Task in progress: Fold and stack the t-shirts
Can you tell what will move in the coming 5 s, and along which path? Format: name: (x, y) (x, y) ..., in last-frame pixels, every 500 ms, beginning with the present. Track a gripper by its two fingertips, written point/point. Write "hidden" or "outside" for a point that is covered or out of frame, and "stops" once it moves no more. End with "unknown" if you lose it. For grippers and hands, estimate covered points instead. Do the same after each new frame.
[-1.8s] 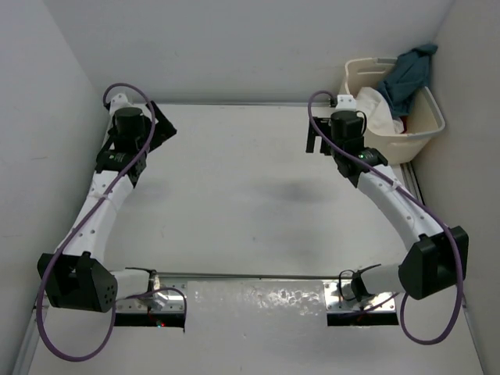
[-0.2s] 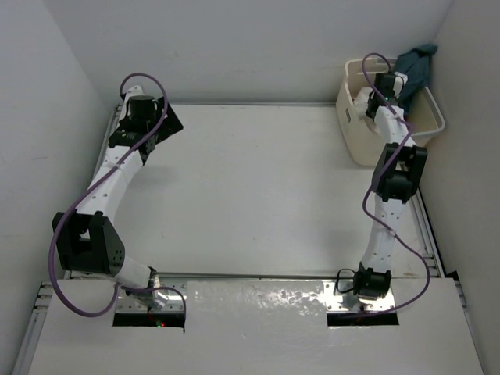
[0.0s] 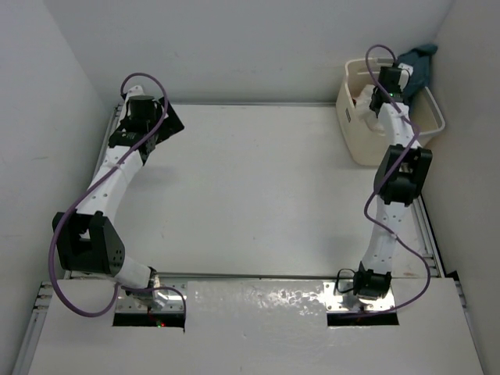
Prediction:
white t-shirt: (376, 110) (373, 90) (352, 73) (312, 71) (285, 102) (267, 146) (249, 190) (246, 197) (246, 197) (246, 196) (240, 179)
teal t-shirt: (406, 78) (405, 78) (398, 85) (395, 88) stops
robot's left gripper: (152, 137)/(178, 123) (156, 130)/(181, 117) (157, 123)/(183, 110) (154, 122)/(180, 109) (132, 127)/(156, 110) (128, 155)/(151, 135) (150, 215)/(173, 197) (156, 247)/(173, 225) (167, 238)/(168, 236) (168, 235)/(168, 234) (166, 202)/(167, 201)
robot's right gripper: (383, 108)/(383, 109) (391, 46)/(392, 46) (343, 11)/(344, 11) (305, 11)/(306, 10) (220, 43)/(221, 42) (294, 139)/(319, 135) (271, 194)/(293, 177) (239, 255)/(245, 228) (233, 265)/(236, 241) (238, 246)/(241, 238) (265, 200)/(265, 199)

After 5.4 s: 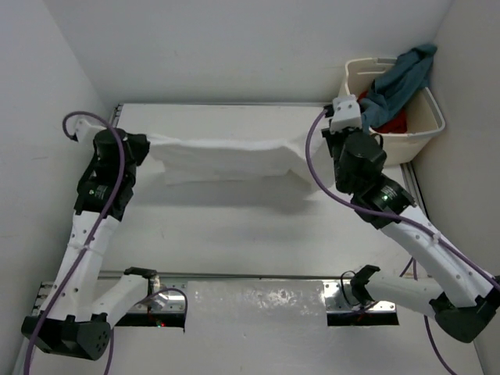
white t-shirt: (234, 160) (254, 122) (239, 151) (236, 190) (254, 211) (254, 210) (251, 202) (244, 179) (242, 167) stops
robot's left gripper: (142, 136)/(143, 135) (79, 79)/(80, 78) (43, 50)/(44, 49) (151, 124)/(154, 121) (148, 129)/(167, 111) (173, 175)/(194, 161) (173, 162)/(193, 149) (173, 135)/(192, 122) (165, 119)/(185, 106) (142, 191)/(162, 170) (145, 231)/(159, 214)
robot's right gripper: (343, 123)/(344, 123) (456, 53)/(458, 52) (446, 48)/(448, 48) (323, 95)/(328, 92) (293, 141)/(317, 129) (284, 166)/(307, 158) (281, 161)/(304, 156) (276, 137)/(298, 133) (279, 127)/(301, 119) (282, 213)/(300, 192) (290, 236)/(308, 215)

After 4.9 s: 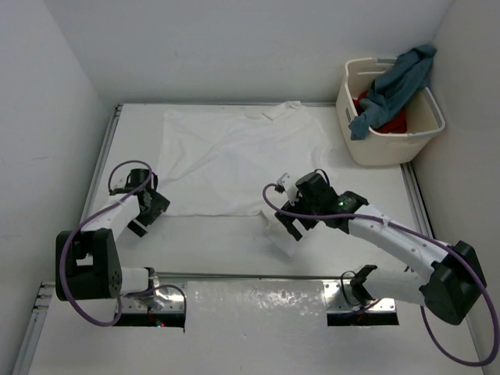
white t-shirt: (242, 166) (242, 166) (242, 166) (243, 167) (245, 171) (250, 179) (249, 175) (250, 165) (249, 161) stops
robot's left gripper: (146, 231)/(163, 212) (147, 220)/(157, 207) (152, 214)/(153, 213) (152, 214)/(153, 213) (152, 218)/(152, 217) (152, 222)/(153, 221) (153, 191)/(154, 190) (156, 166)/(157, 165) (159, 157)/(160, 156) (162, 155)/(163, 155) (153, 160)/(170, 142)
robot's right gripper: (289, 230)/(308, 209) (290, 243)/(307, 221) (284, 258)/(294, 234) (288, 256)/(291, 248) (303, 261)/(304, 261) (314, 269)/(314, 268) (303, 222)/(304, 222) (313, 182)/(313, 181) (320, 155)/(321, 155) (325, 146)/(326, 146) (309, 152)/(328, 141)

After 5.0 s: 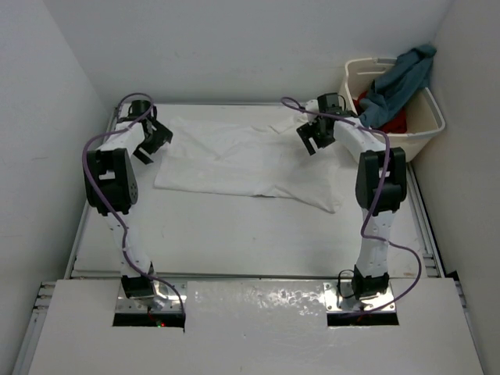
white t-shirt: (249, 159) (250, 159) (250, 167) (247, 194) (245, 201) stops
robot's left gripper: (153, 160)/(170, 143) (176, 169)/(195, 153) (174, 184)/(193, 167) (162, 222)/(183, 204) (144, 150)/(165, 133) (151, 155)/(169, 143) (157, 160)/(169, 153) (164, 158)/(165, 157) (164, 157)/(165, 157) (164, 157)/(165, 157) (164, 162)/(165, 161)
robot's right gripper: (310, 152)/(328, 141) (296, 178)/(319, 169) (302, 200)/(326, 198) (305, 231)/(330, 230) (301, 172)/(326, 161) (296, 153)/(313, 136) (291, 163)/(306, 145) (289, 164)/(303, 145) (294, 149)/(304, 137) (296, 145)/(297, 144) (307, 147)/(307, 146)

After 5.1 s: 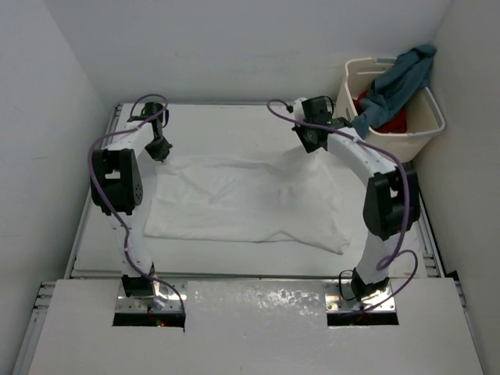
white t-shirt: (245, 201) (246, 208) (246, 214) (247, 216) (247, 214) (246, 211) (244, 207) (243, 203) (241, 199) (240, 195) (242, 193)
robot's left gripper: (163, 161)/(163, 160) (156, 170)/(157, 170) (155, 186)/(156, 186) (147, 206)/(160, 199) (140, 198)/(164, 182) (170, 210)/(193, 195) (168, 221)/(191, 207) (191, 257)/(218, 247) (210, 224)/(239, 217) (197, 205)/(227, 200) (198, 208)/(226, 205)
robot's right gripper: (310, 146)/(310, 146) (328, 175)/(328, 174) (327, 211)/(327, 211) (318, 239)/(333, 233) (306, 227)/(331, 216) (298, 227)/(324, 220) (301, 220)/(327, 219) (264, 154)/(285, 151) (248, 132)/(269, 130) (243, 129)/(267, 124) (242, 162)/(265, 159)

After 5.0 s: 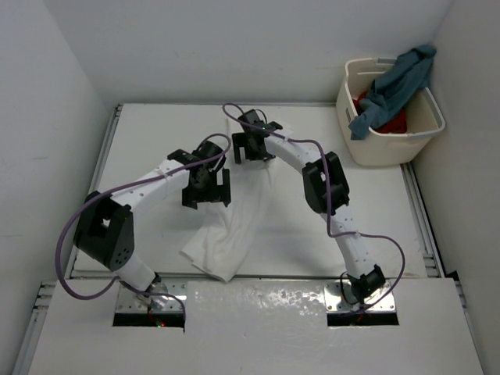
white t-shirt: (241, 194) (248, 171) (250, 166) (250, 166) (251, 168) (254, 171) (254, 177) (255, 177) (258, 175) (255, 162) (255, 156)
robot's left gripper: (197, 208)/(226, 205) (194, 208)/(222, 205) (188, 219)/(215, 213) (202, 223)/(223, 218) (219, 223)/(224, 222) (227, 235)/(229, 234) (224, 251)/(235, 248) (232, 256)/(233, 256) (247, 226)/(248, 226) (243, 173)/(244, 173) (240, 145)/(241, 145)
robot's right gripper: (242, 162)/(265, 159) (244, 131)/(266, 130) (231, 134)/(251, 120) (256, 229)/(274, 211) (255, 241)/(271, 227) (267, 238)/(269, 237) (274, 247)/(276, 246) (275, 251)/(275, 251) (279, 237)/(279, 236) (278, 185)/(279, 184) (278, 158)/(278, 158)

